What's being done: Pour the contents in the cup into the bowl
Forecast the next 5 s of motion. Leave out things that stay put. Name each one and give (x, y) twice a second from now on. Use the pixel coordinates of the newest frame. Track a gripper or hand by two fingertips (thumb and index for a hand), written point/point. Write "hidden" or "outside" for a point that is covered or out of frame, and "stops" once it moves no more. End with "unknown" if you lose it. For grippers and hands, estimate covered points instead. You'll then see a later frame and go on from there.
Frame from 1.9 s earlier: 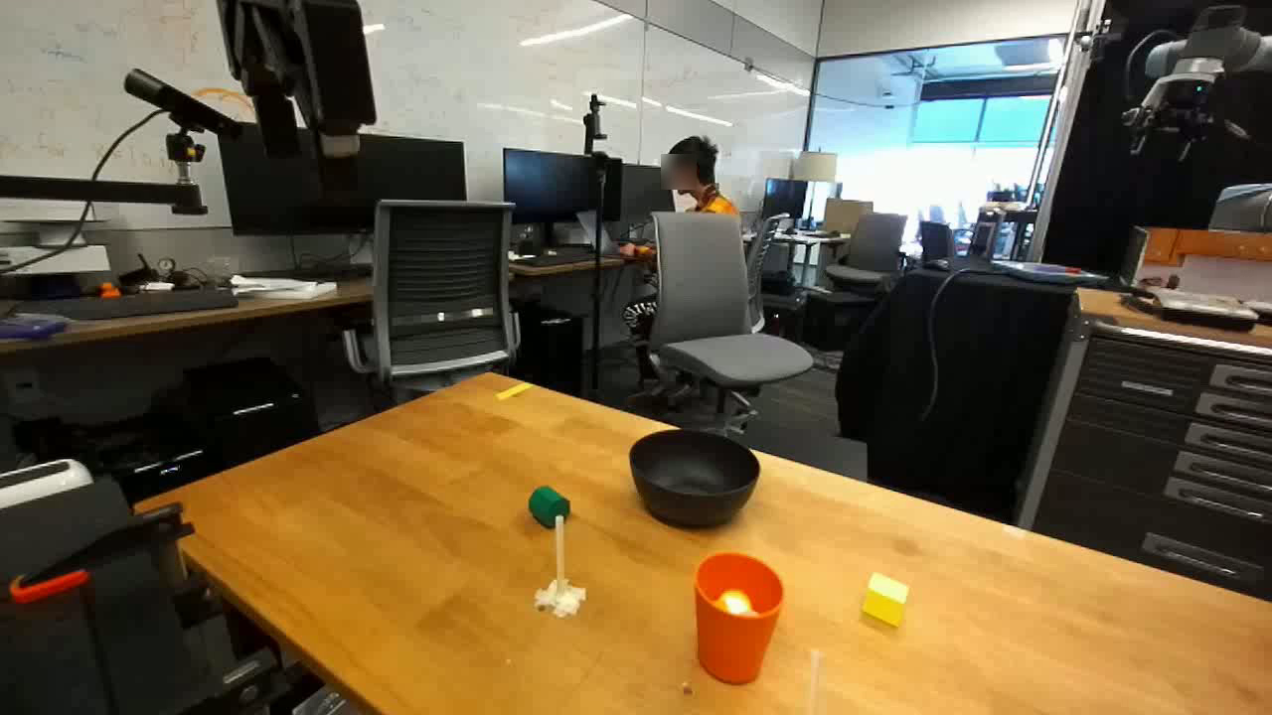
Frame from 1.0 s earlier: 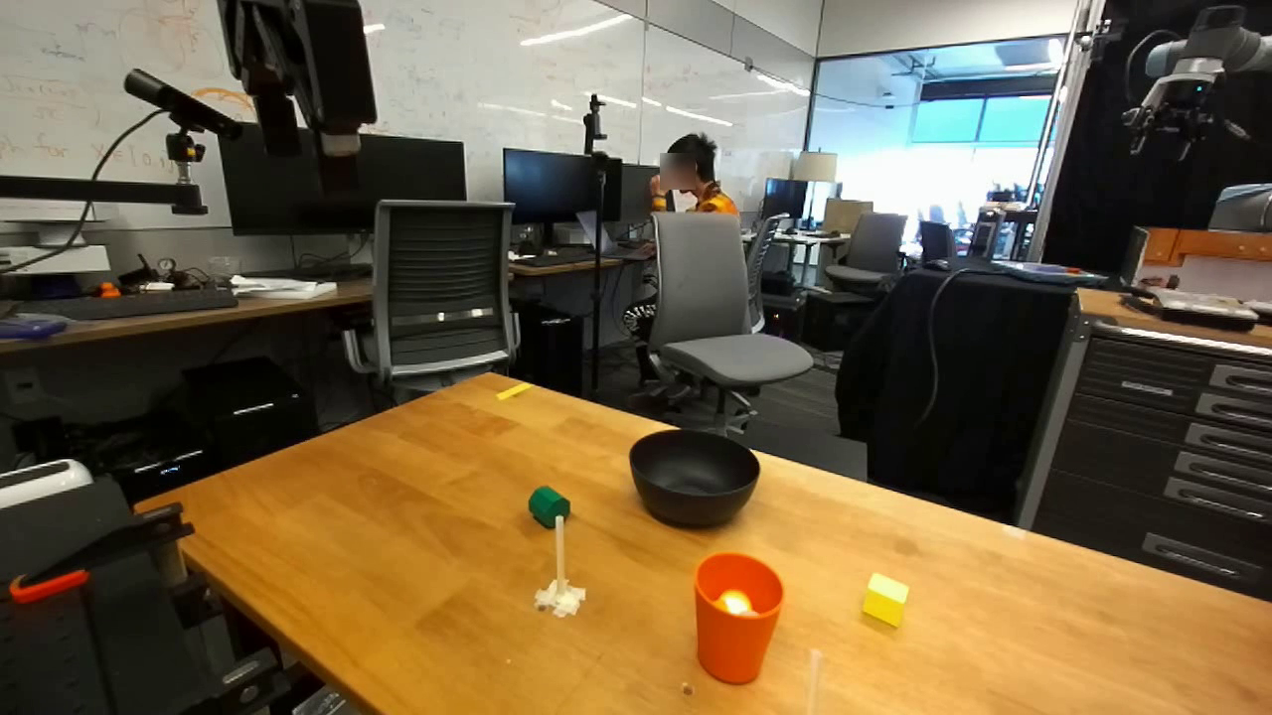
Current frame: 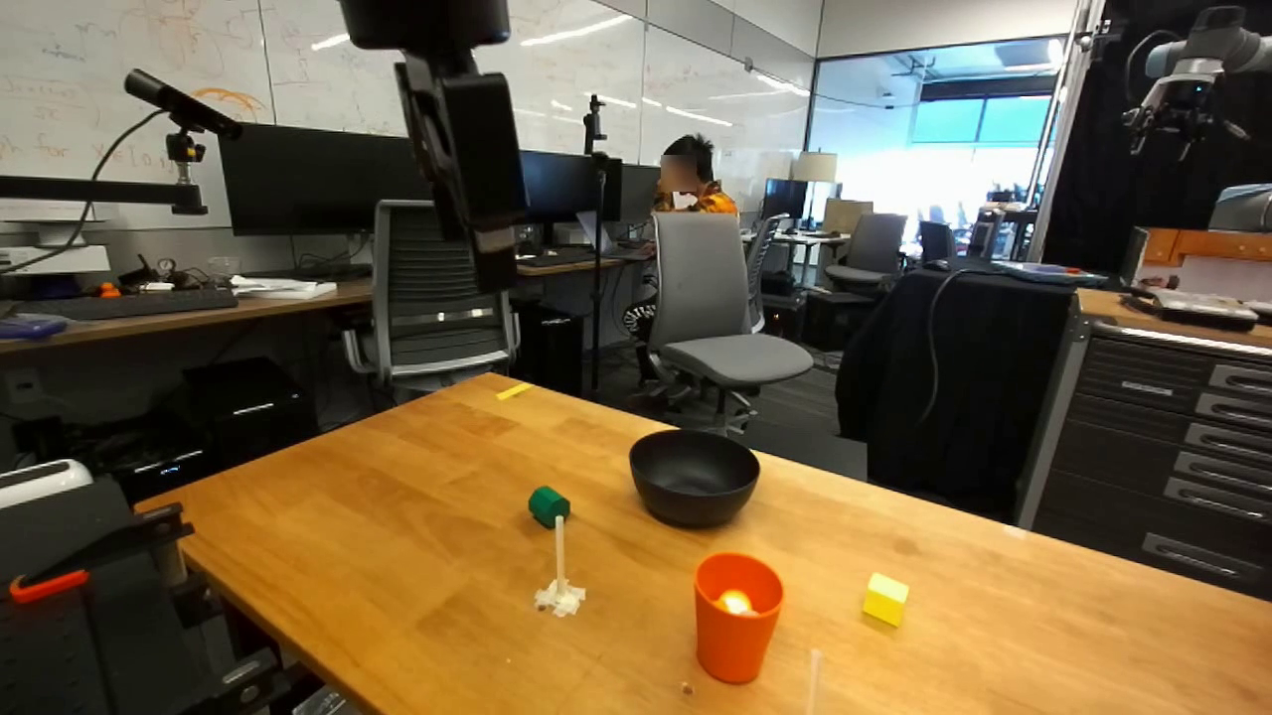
gripper: (498, 285)/(460, 241) (621, 381)/(576, 315) (739, 400)/(679, 330) (772, 527)/(711, 439) (767, 602)/(707, 512) (808, 632)/(743, 540) (784, 665)/(725, 572) (788, 666)/(732, 575) (774, 675)/(725, 582) (750, 660)/(729, 615) (753, 635)/(750, 629)

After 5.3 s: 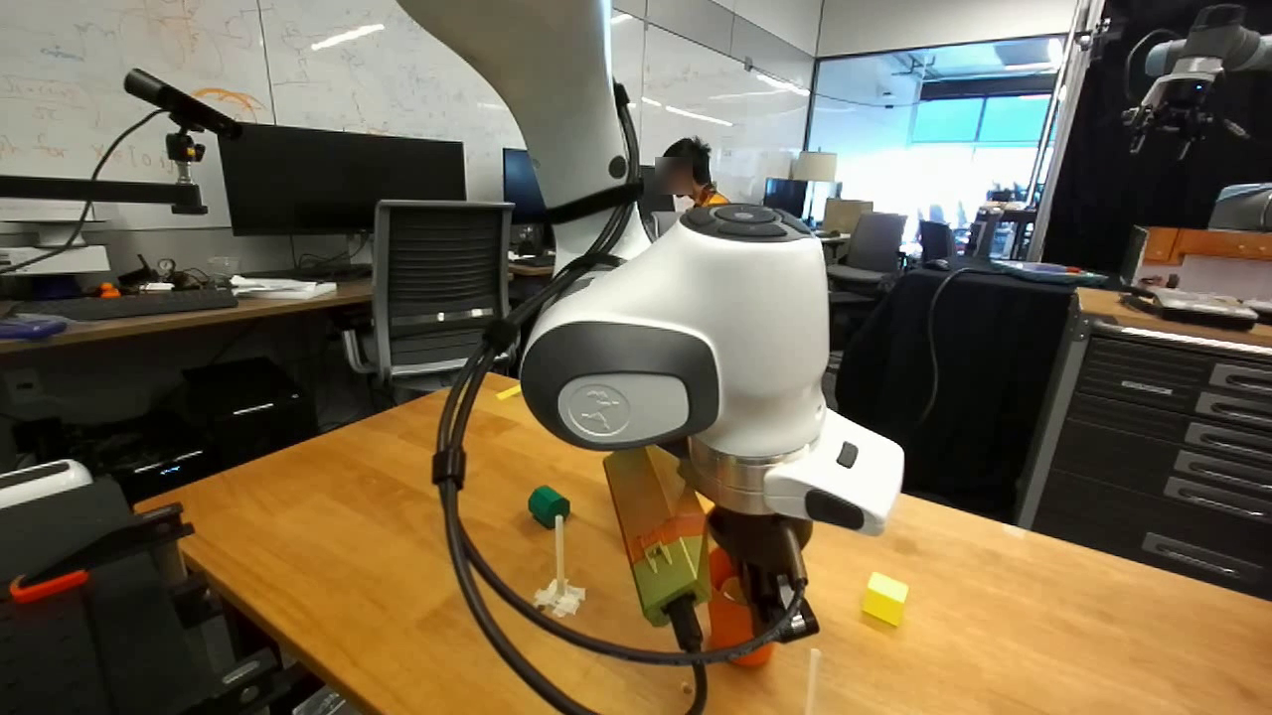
orange plastic cup: (741, 606) (749, 593) (767, 562) (773, 542) (767, 503) (786, 461) (779, 440) (773, 421) (768, 427) stops
gripper: (765, 632)/(762, 625) (770, 620)/(767, 615) (786, 587)/(783, 581) (791, 565)/(788, 559) (783, 522)/(781, 518) (806, 470)/(804, 467) (808, 424)/(806, 421) (785, 426)/(784, 424) (779, 432)/(778, 430) (765, 439)/(764, 438) (766, 434)/(764, 433)

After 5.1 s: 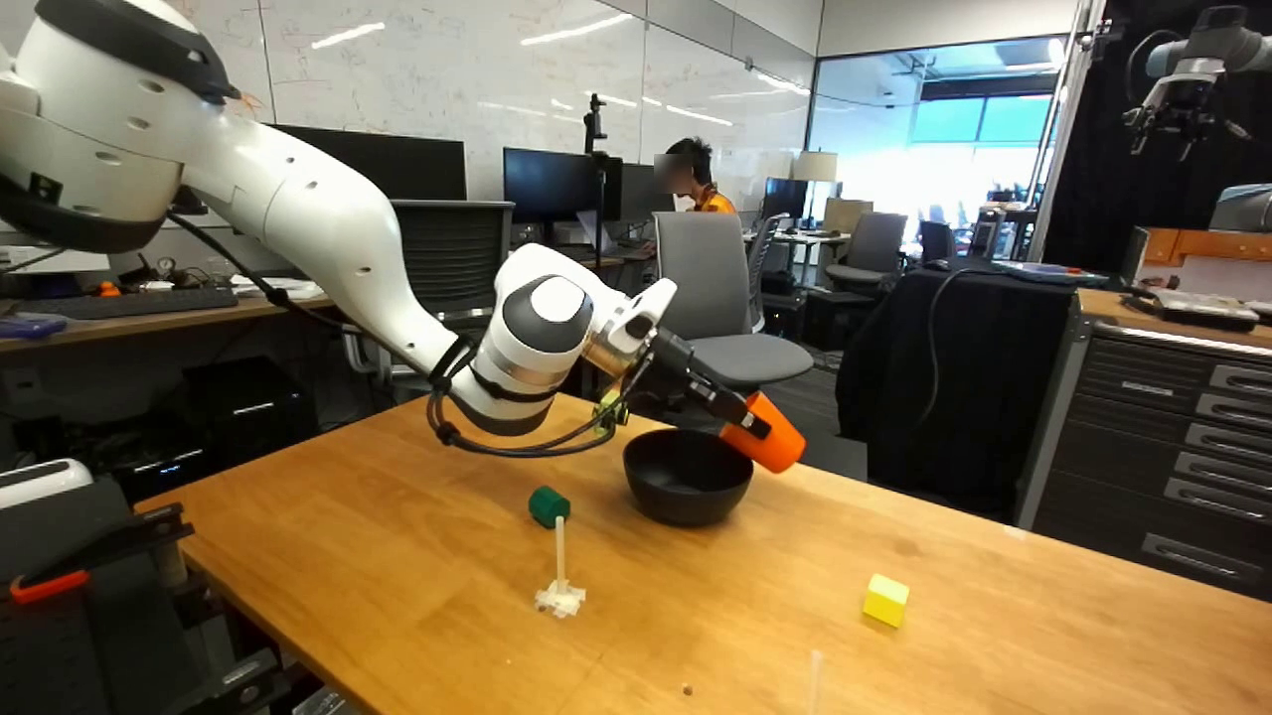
orange plastic cup: (763, 431) (759, 390) (745, 401) (743, 428) (747, 439) (745, 430) (745, 424) stops
gripper: (766, 431)/(765, 430) (764, 377)/(763, 377) (739, 391)/(738, 391) (738, 428)/(737, 428) (741, 432)/(740, 433) (738, 424)/(737, 425) (734, 414)/(734, 415) (734, 412)/(734, 413) (731, 402)/(731, 403) (725, 398)/(725, 398) (731, 411)/(731, 411)

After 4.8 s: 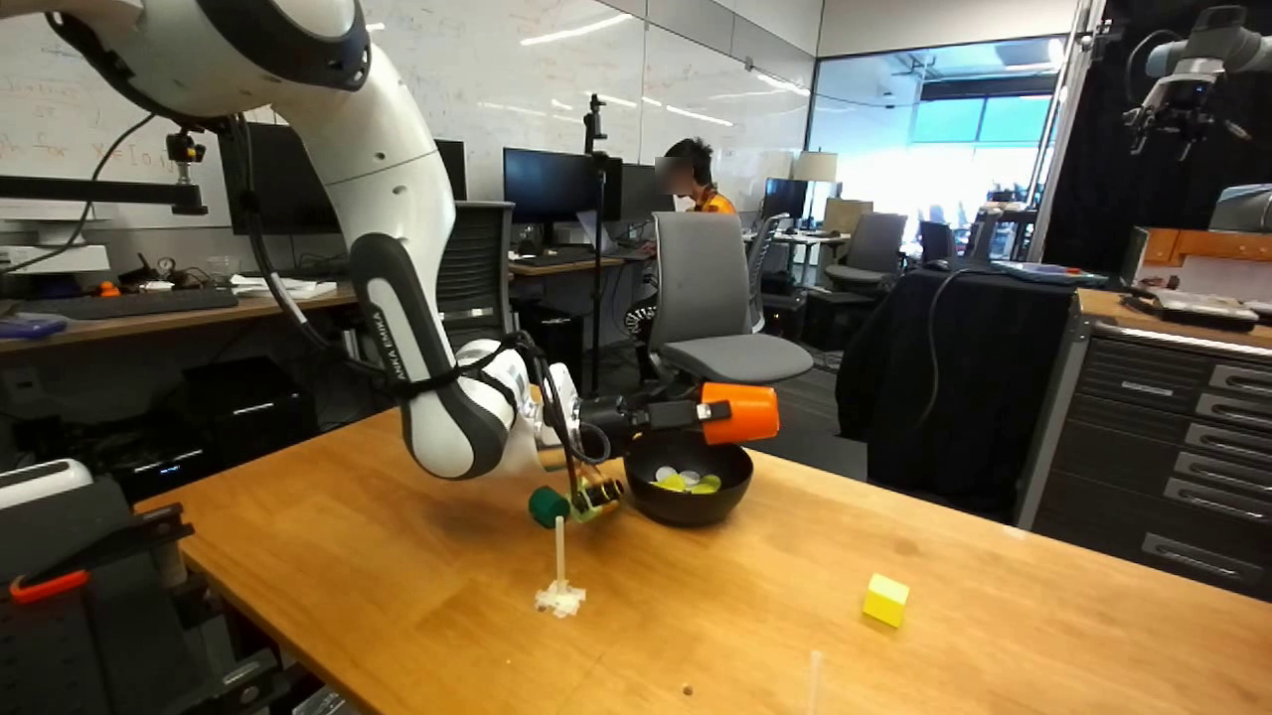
orange plastic cup: (739, 413) (744, 423) (736, 428) (724, 432) (716, 424) (708, 414) (710, 406) (713, 397) (715, 389) (705, 405) (711, 369)
human hand on the left: outside outside outside outside outside outside outside outside (547, 219)/(535, 220) outside (470, 319)/(465, 331)
human hand on the right: outside outside outside outside outside outside outside outside (636, 294)/(638, 304) (600, 301)/(603, 312) (486, 330)/(493, 340)
gripper: (728, 405)/(728, 405) (736, 418)/(735, 418) (726, 424)/(726, 424) (715, 429)/(715, 429) (707, 423)/(706, 422) (700, 413)/(700, 412) (705, 398)/(704, 397) (713, 364)/(712, 362) (713, 393)/(712, 391) (708, 419)/(707, 417) (731, 371)/(729, 368)

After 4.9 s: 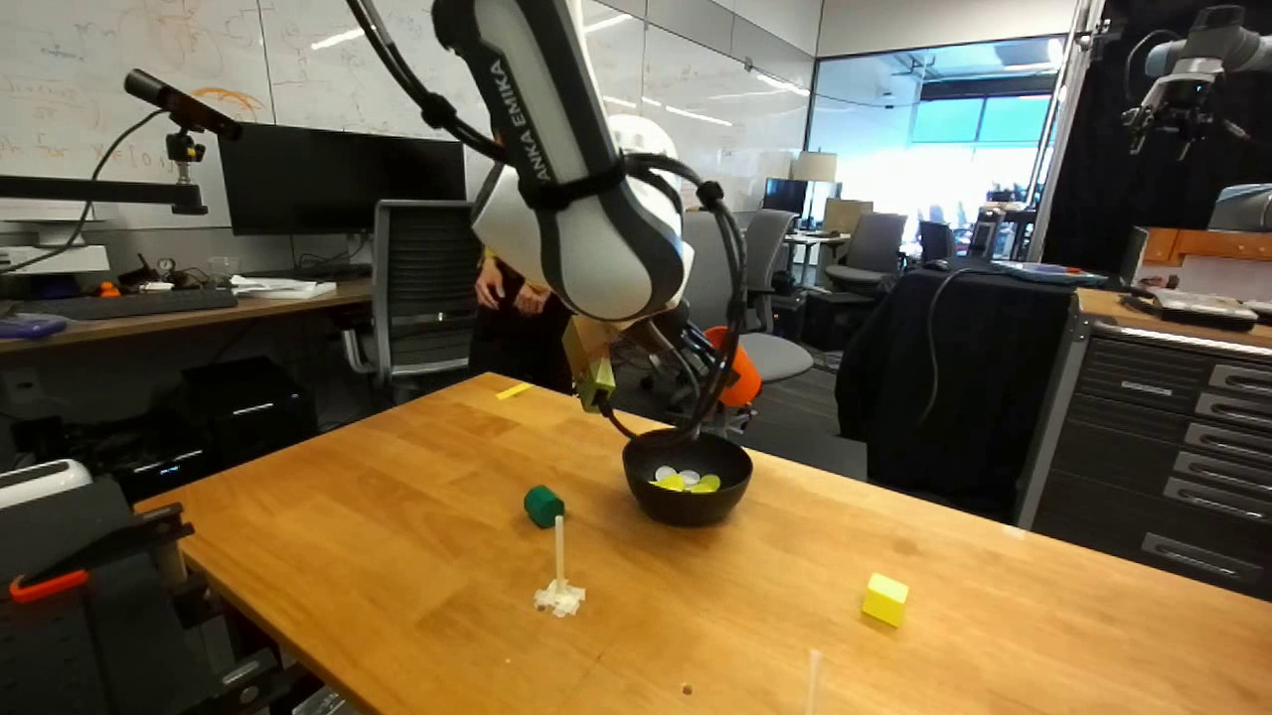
orange plastic cup: (723, 369) (677, 369) (632, 433) (645, 451) (666, 521) (672, 571) stops
human hand on the left: (501, 296)/(495, 308) (385, 383)/(381, 393) outside outside outside outside outside outside outside outside outside
human hand on the right: (517, 304)/(525, 314) (403, 401)/(408, 412) outside outside outside outside outside outside outside outside outside
gripper: (732, 379)/(730, 377) (695, 378)/(693, 375) (646, 453)/(644, 449) (662, 468)/(659, 464) (685, 541)/(682, 537) (689, 598)/(686, 594) (691, 606)/(684, 592) (704, 600)/(675, 544) (693, 546)/(647, 481) (614, 503)/(553, 442) (496, 601)/(427, 520)

